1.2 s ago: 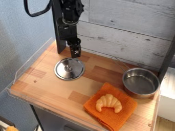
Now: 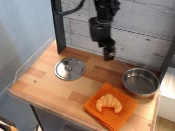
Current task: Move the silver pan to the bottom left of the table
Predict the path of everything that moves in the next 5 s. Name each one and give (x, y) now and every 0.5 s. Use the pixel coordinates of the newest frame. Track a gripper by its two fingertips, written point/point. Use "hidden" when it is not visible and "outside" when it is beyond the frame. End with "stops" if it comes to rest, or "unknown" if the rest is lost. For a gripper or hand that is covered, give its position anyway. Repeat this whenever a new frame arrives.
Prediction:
silver pan with wire handle: (141, 83) (141, 83) (141, 83) (141, 83) (141, 83) (139, 82) (137, 81) (134, 78) (112, 69) (86, 67) (73, 74)
black robot gripper: (109, 60)/(107, 57) (129, 73)/(127, 67) (141, 89)/(139, 81) (143, 100)/(140, 91) (142, 102)/(140, 93) (141, 102)/(139, 93) (139, 100)/(138, 93) (135, 98)/(135, 92) (114, 89)/(113, 84) (86, 88)/(85, 82) (73, 96)/(72, 90)

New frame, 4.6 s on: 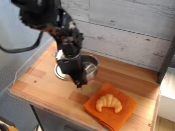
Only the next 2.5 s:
silver pan with wire handle: (80, 68) (71, 76) (63, 84) (60, 88) (60, 87) (61, 86)
black robot gripper: (80, 89)/(79, 83) (71, 98)/(71, 92) (62, 107)/(62, 101) (60, 111)/(59, 104) (62, 110)/(62, 101) (65, 110)/(63, 98)

